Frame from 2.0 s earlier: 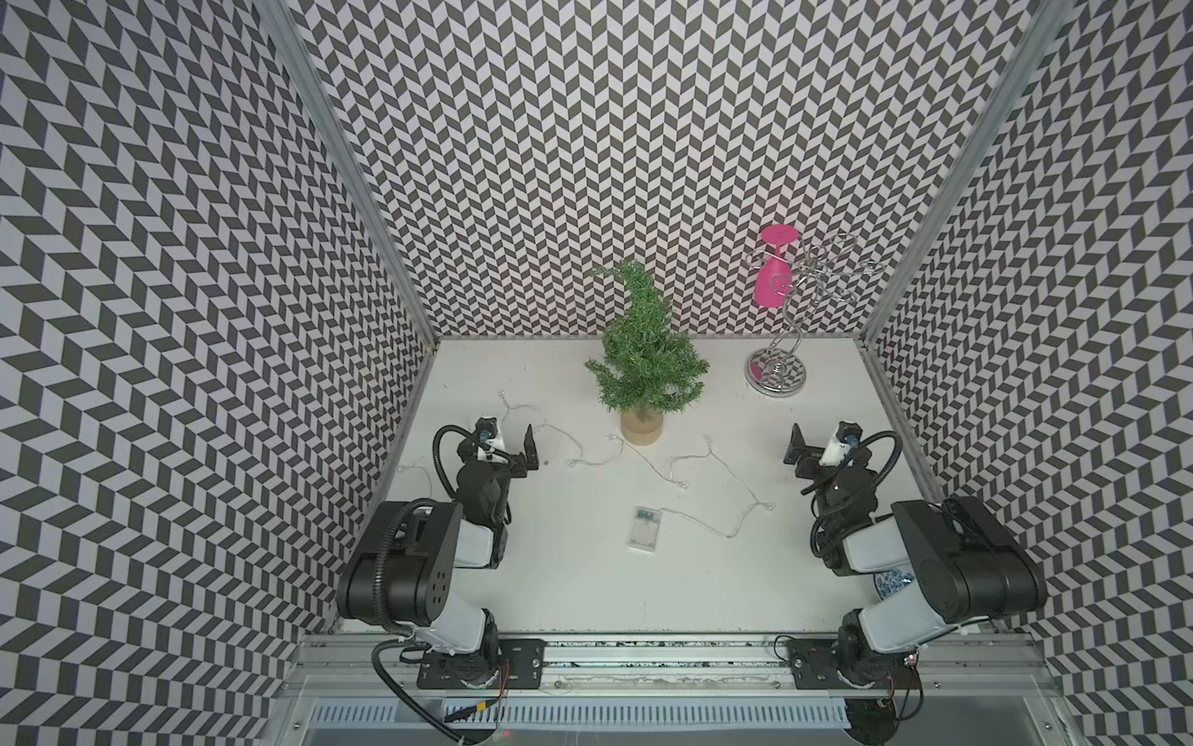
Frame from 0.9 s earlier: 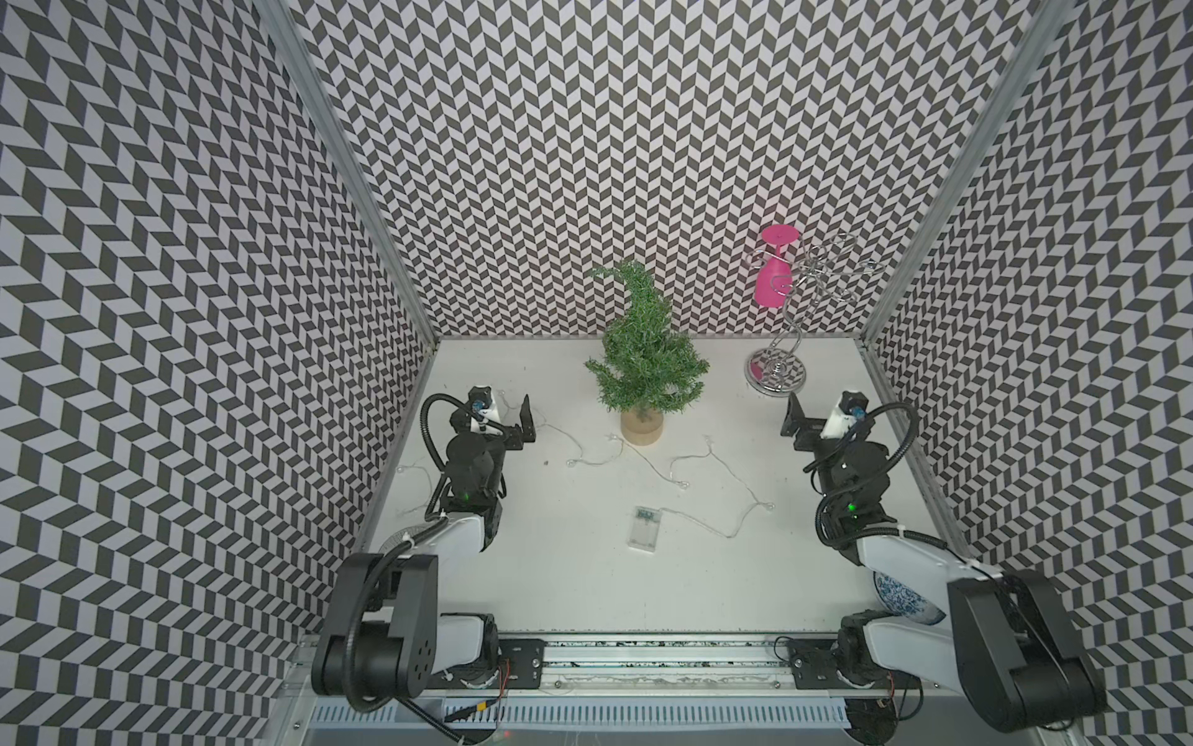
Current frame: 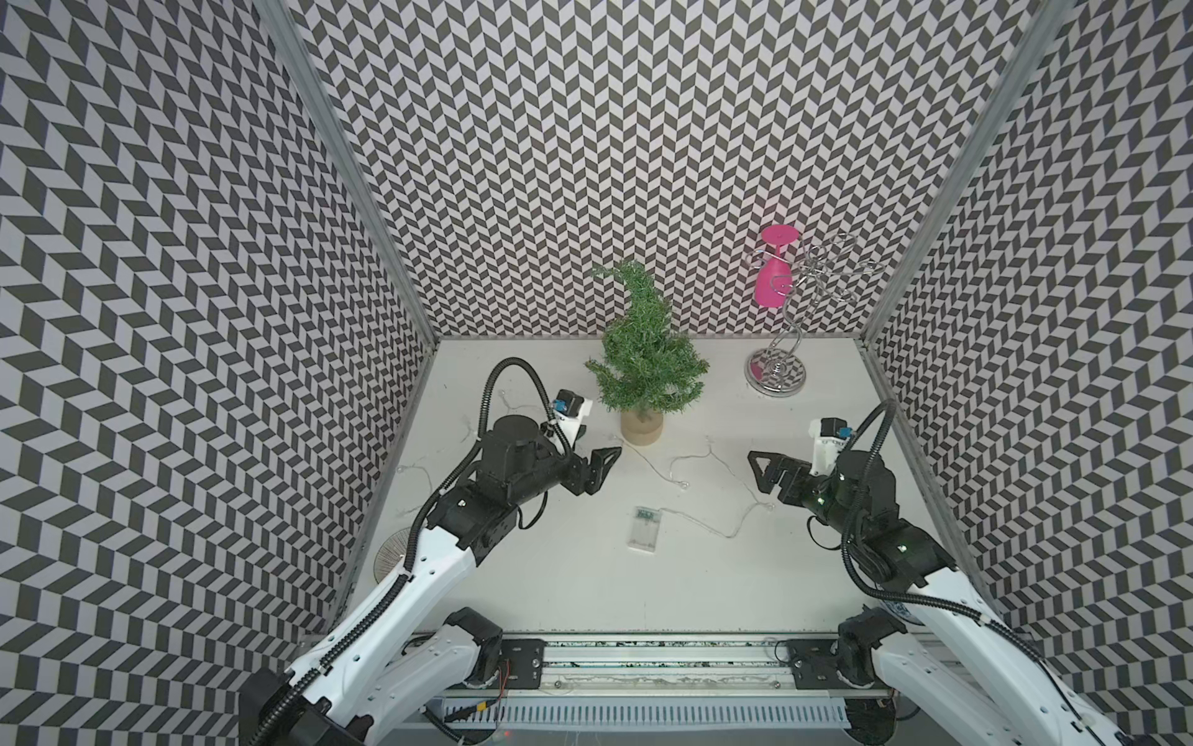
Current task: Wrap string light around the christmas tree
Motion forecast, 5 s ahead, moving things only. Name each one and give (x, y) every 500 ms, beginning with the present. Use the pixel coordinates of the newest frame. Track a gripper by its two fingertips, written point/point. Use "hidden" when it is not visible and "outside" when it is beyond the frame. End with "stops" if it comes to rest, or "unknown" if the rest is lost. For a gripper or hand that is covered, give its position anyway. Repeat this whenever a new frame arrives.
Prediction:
robot's left gripper: (587, 430)/(620, 450) (628, 481)/(654, 498) (601, 461)/(625, 468) (589, 451)/(609, 473) (590, 457)/(603, 479) (595, 457)/(603, 473) (598, 465)/(601, 471) (601, 461)/(602, 463) (592, 442)/(593, 444) (590, 424)/(591, 425) (585, 422)/(586, 423)
robot's right gripper: (750, 455)/(787, 465) (745, 463)/(782, 474) (765, 464)/(799, 478) (764, 464)/(798, 478) (764, 463)/(798, 476) (763, 464)/(798, 476) (762, 464)/(797, 475) (756, 472)/(790, 482) (710, 520)/(749, 521) (647, 550)/(691, 542) (617, 537)/(663, 528)

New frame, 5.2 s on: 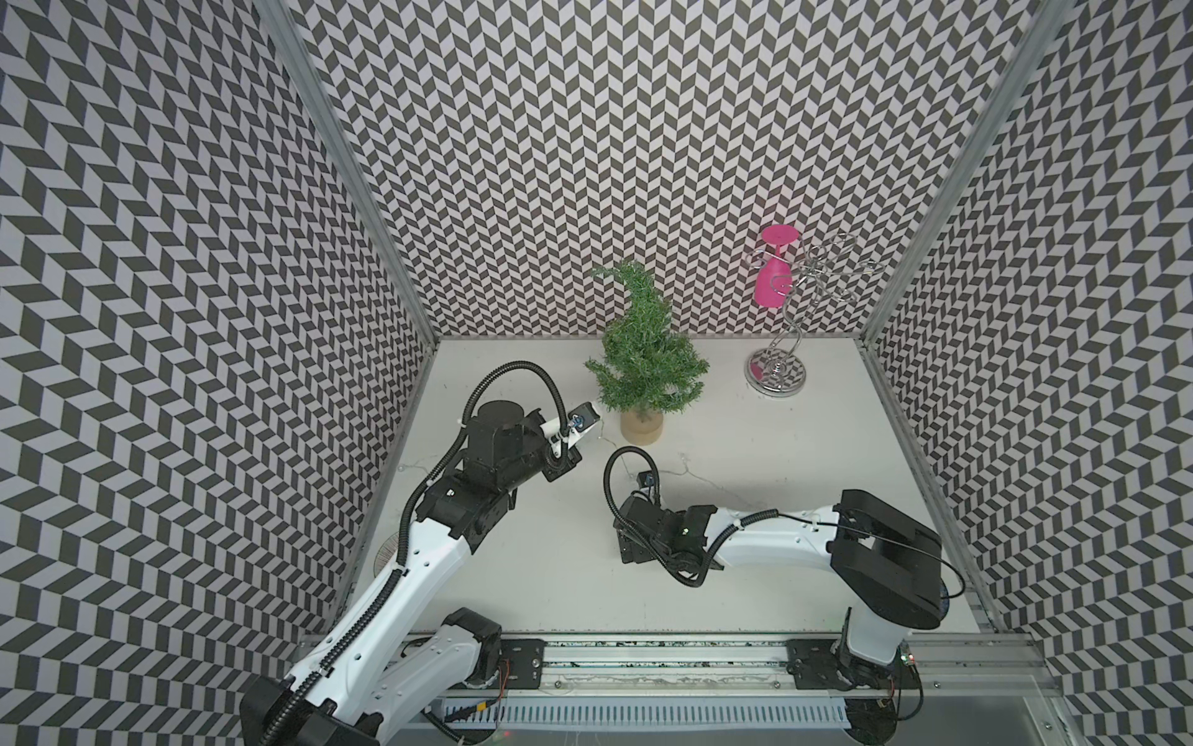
string light with clear battery box: (610, 470) (600, 464) (591, 457) (589, 455) (592, 455) (596, 455) (596, 455) (599, 457) (600, 463) (603, 475) (609, 483)
robot's left gripper: (585, 421)/(585, 422) (584, 385)/(584, 386) (577, 330)/(578, 331) (547, 323)/(548, 324) (532, 321)/(534, 322) (538, 325)/(539, 327) (542, 326)/(543, 328) (553, 304)/(555, 307) (581, 283)/(583, 287) (577, 258)/(581, 264) (575, 407)/(591, 448)
robot's right gripper: (624, 536)/(667, 527) (646, 535)/(672, 526) (688, 535)/(716, 525) (712, 537)/(742, 528) (731, 529)/(765, 523) (731, 506)/(775, 502) (712, 494)/(759, 495) (709, 419)/(754, 405) (682, 398)/(720, 350) (682, 404)/(721, 359) (706, 410)/(751, 371)

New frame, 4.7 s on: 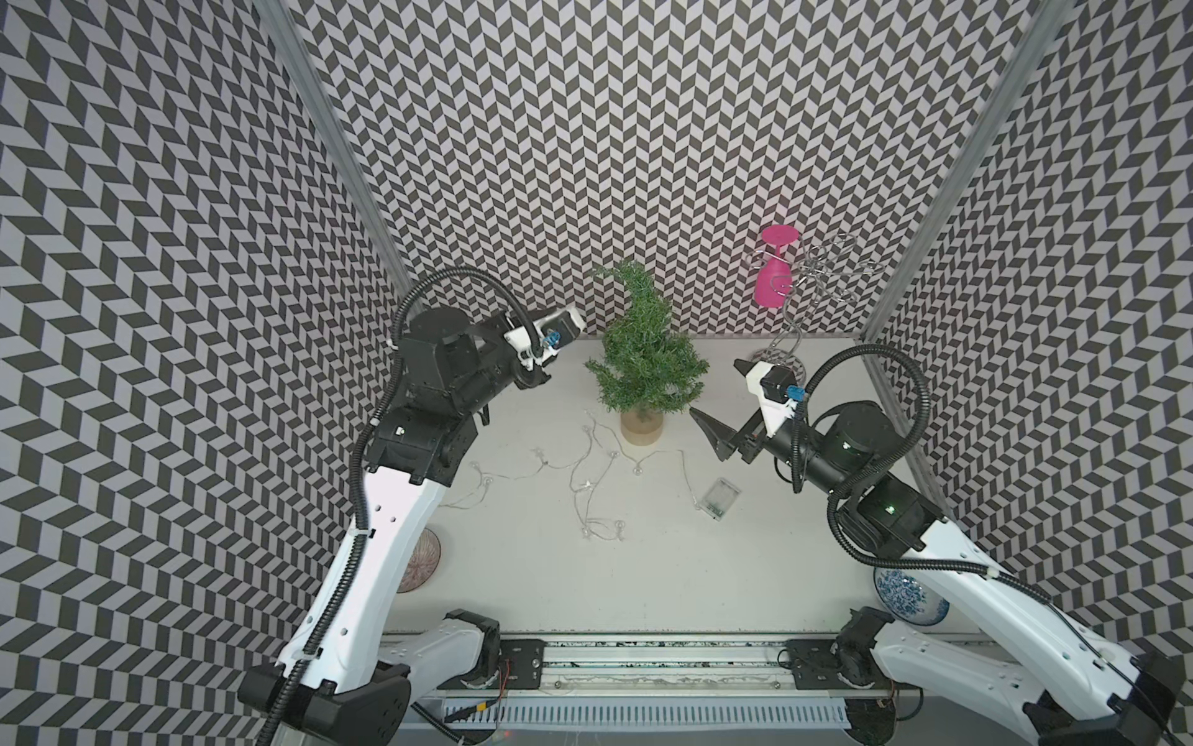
string light with clear battery box: (606, 481) (611, 485) (611, 485) (611, 485) (610, 472) (603, 470) (592, 465) (582, 464) stops
robot's left gripper: (557, 308)/(568, 325) (593, 446)/(603, 488) (608, 498)/(611, 533) (607, 518)/(607, 531) (596, 444)/(596, 445) (589, 353)/(589, 355) (581, 327)/(581, 328) (569, 336)/(570, 338) (566, 349)/(567, 351) (567, 357)/(568, 359) (568, 369)/(569, 371)
robot's right gripper: (691, 408)/(733, 364) (713, 411)/(758, 376) (718, 411)/(764, 375) (718, 412)/(763, 376) (725, 411)/(772, 375) (727, 412)/(774, 376) (689, 457)/(718, 412) (645, 490)/(662, 443) (605, 463)/(617, 427) (576, 461)/(584, 430) (568, 447)/(572, 435)

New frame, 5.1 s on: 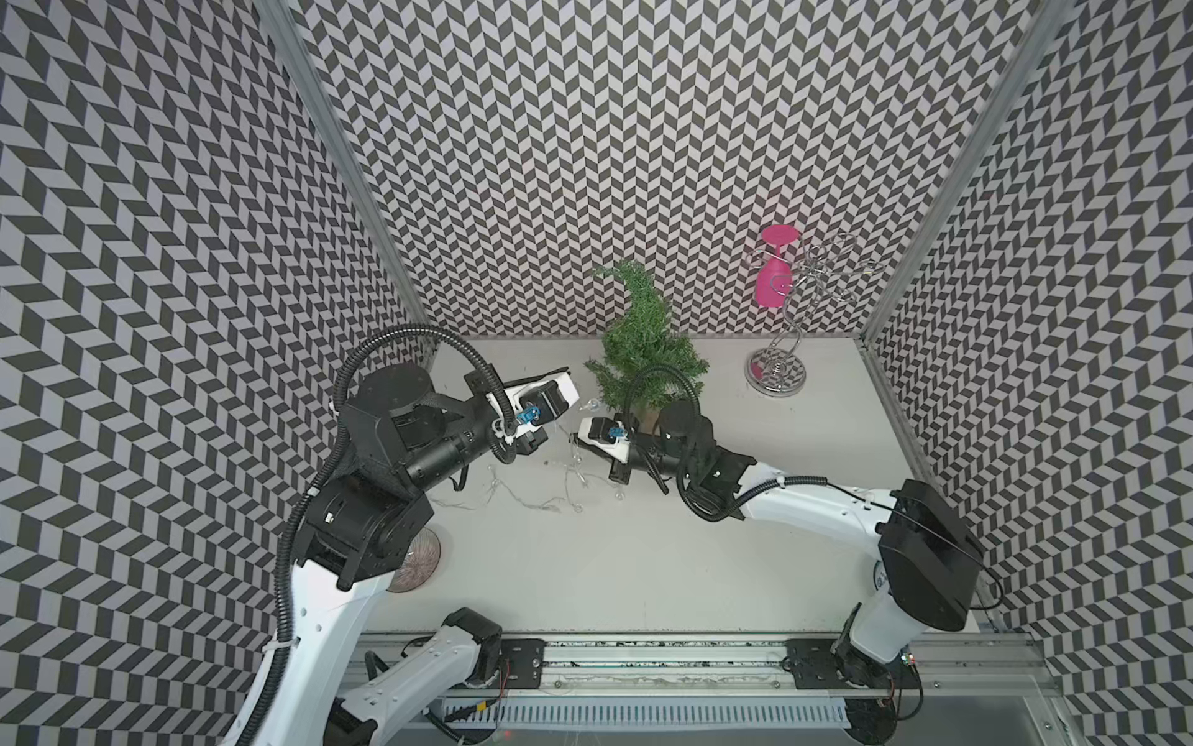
string light with clear battery box: (583, 472) (598, 480) (605, 485) (608, 488) (610, 493) (611, 498) (613, 501) (613, 502) (612, 500) (607, 489) (600, 468)
robot's left gripper: (568, 370)/(569, 372) (565, 394)/(574, 412) (567, 396)/(590, 444) (572, 424)/(593, 483) (564, 423)/(587, 479) (591, 421)/(610, 469) (608, 412)/(619, 440) (612, 410)/(620, 432) (623, 417)/(628, 429) (615, 398)/(616, 399) (597, 346)/(598, 348)
robot's right gripper: (570, 441)/(570, 438) (607, 406)/(607, 404) (612, 394)/(613, 392) (613, 385)/(614, 383) (615, 382)/(616, 381) (616, 383)/(617, 381) (621, 383)/(622, 381) (621, 383)/(622, 381) (621, 383)/(622, 381) (621, 406)/(633, 385) (659, 404)/(696, 362)

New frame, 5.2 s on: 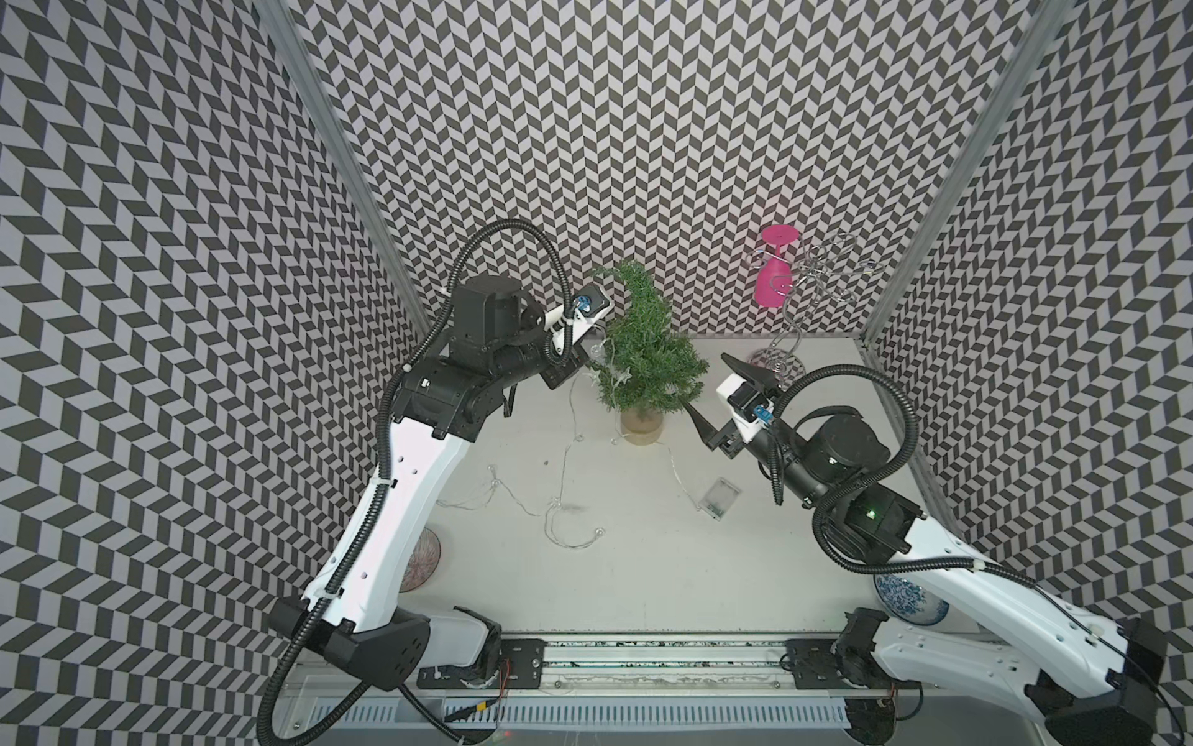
string light with clear battery box: (596, 459) (597, 448) (598, 438) (598, 433) (598, 428) stops
robot's left gripper: (591, 328)/(592, 329) (601, 288)/(602, 290) (594, 257)/(595, 258) (560, 242)/(561, 244) (563, 255)/(564, 256) (567, 246)/(568, 247) (586, 251)/(587, 252) (584, 243)/(584, 244) (605, 254)/(606, 255) (589, 247)/(590, 248) (566, 245)/(566, 246)
robot's right gripper: (680, 399)/(718, 359) (689, 399)/(727, 361) (695, 394)/(733, 358) (693, 397)/(729, 360) (695, 402)/(730, 365) (693, 342)/(732, 304) (711, 261)/(736, 244) (691, 266)/(703, 256) (677, 267)/(681, 264) (679, 280)/(682, 278) (682, 280)/(686, 276)

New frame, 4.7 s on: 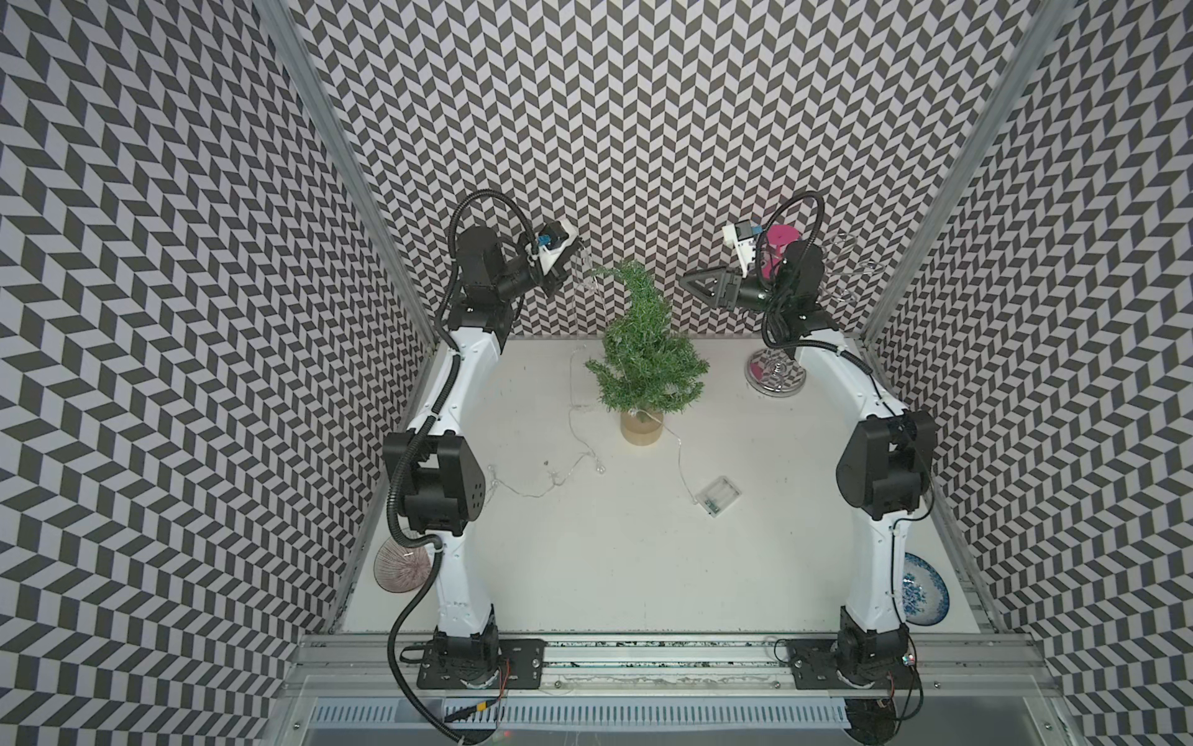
robot's left gripper: (580, 240)/(581, 242) (550, 246)/(550, 247) (546, 241)/(547, 242) (559, 261)/(559, 262) (564, 232)/(565, 233) (607, 266)/(608, 267) (619, 277)/(620, 278) (623, 291)/(623, 292) (625, 300)/(625, 301) (643, 304)/(643, 305) (645, 306)/(646, 313)
robot's right gripper: (681, 279)/(685, 275) (682, 282)/(686, 278) (682, 281)/(686, 277) (681, 278)/(684, 273) (673, 273)/(676, 268) (656, 288)/(656, 288) (654, 281)/(653, 284) (658, 268)/(649, 288) (643, 286)/(633, 308) (640, 295)/(628, 318) (649, 285)/(635, 302)

